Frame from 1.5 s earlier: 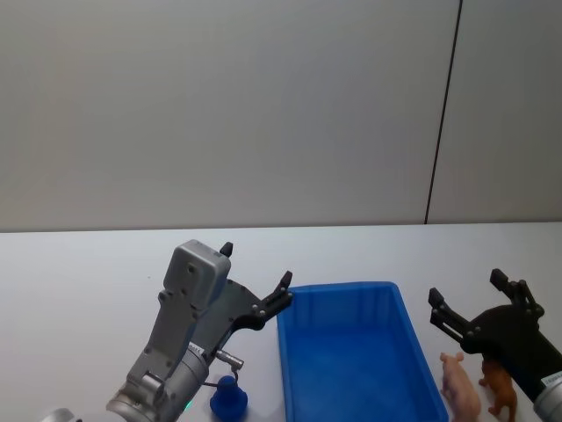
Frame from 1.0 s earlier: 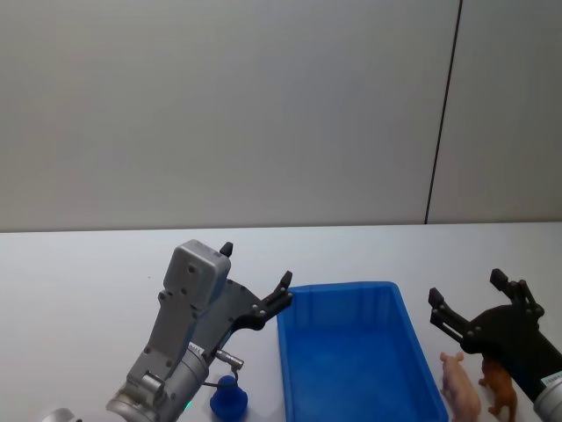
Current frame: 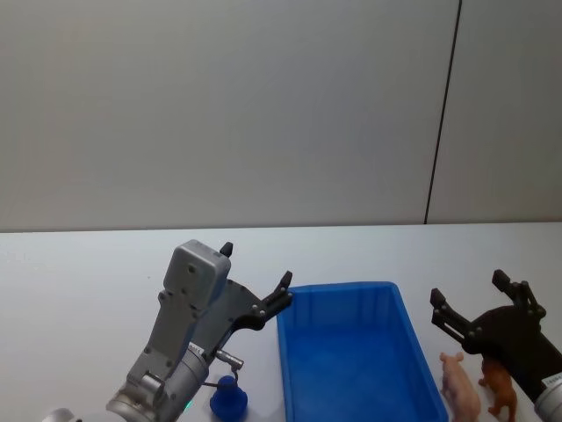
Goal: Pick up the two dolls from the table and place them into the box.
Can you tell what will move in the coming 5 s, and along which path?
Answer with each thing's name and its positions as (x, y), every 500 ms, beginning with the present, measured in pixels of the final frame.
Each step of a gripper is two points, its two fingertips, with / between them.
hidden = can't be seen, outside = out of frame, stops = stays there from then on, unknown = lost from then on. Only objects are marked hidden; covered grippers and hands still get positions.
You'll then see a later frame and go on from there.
brown toy lion: (499, 379) (499, 379) (499, 379) (499, 379) (499, 379) (501, 375) (491, 347) (472, 304) (414, 328) (357, 352) (341, 362)
robot's right gripper: (435, 296)/(494, 277) (461, 311)/(522, 297) (487, 341)/(550, 328) (482, 372)/(541, 357) (479, 387)/(531, 373) (490, 388)/(519, 381) (492, 369)/(511, 364) (463, 320)/(482, 313) (405, 312)/(422, 303) (364, 322)/(391, 306) (364, 328)/(413, 302)

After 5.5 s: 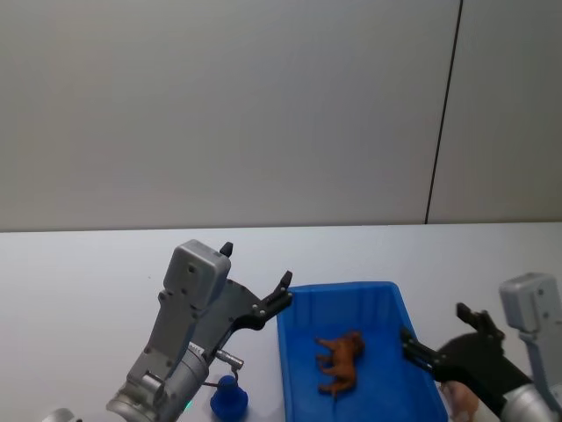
brown toy lion: (341, 362) (341, 362) (341, 362) (341, 362) (341, 362) (341, 362) (341, 362) (341, 362) (334, 359) (331, 358) (330, 357)
pink toy pig: (458, 386) (458, 386) (458, 385) (460, 384) (462, 382) (464, 379) (454, 346) (405, 316) (400, 367) (395, 390) (391, 394)
robot's right gripper: (405, 334)/(459, 312) (442, 357)/(498, 338) (455, 378)/(511, 360) (444, 392)/(498, 373) (445, 393)/(483, 380) (456, 390)/(477, 383) (447, 358)/(468, 351) (397, 327)/(418, 319) (375, 330)/(396, 321) (377, 330)/(420, 312) (415, 313)/(471, 296)

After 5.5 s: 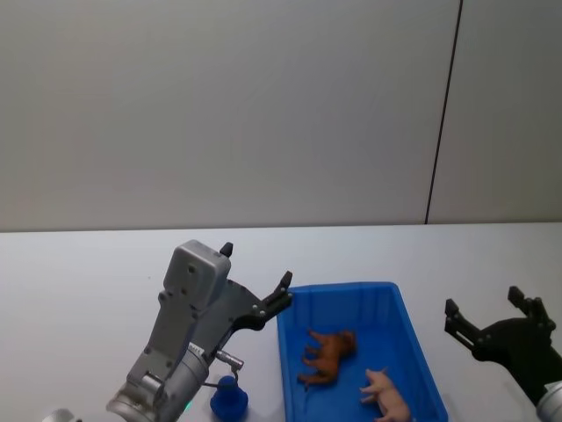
blue toy with round knob: (228, 399) (228, 399) (228, 399) (228, 399) (228, 399) (228, 399) (225, 390) (236, 348) (269, 312) (313, 332) (353, 392)
robot's left gripper: (228, 245)/(285, 273) (211, 262)/(268, 287) (192, 298)/(248, 318) (189, 332)/(243, 350) (196, 352)/(248, 368) (210, 369)/(246, 380) (220, 369)/(236, 374) (230, 324)/(242, 328) (271, 274)/(280, 279) (319, 245)/(348, 265) (339, 230)/(387, 268)
robot's right gripper: (450, 307)/(509, 293) (461, 305)/(521, 293) (464, 305)/(525, 293) stops

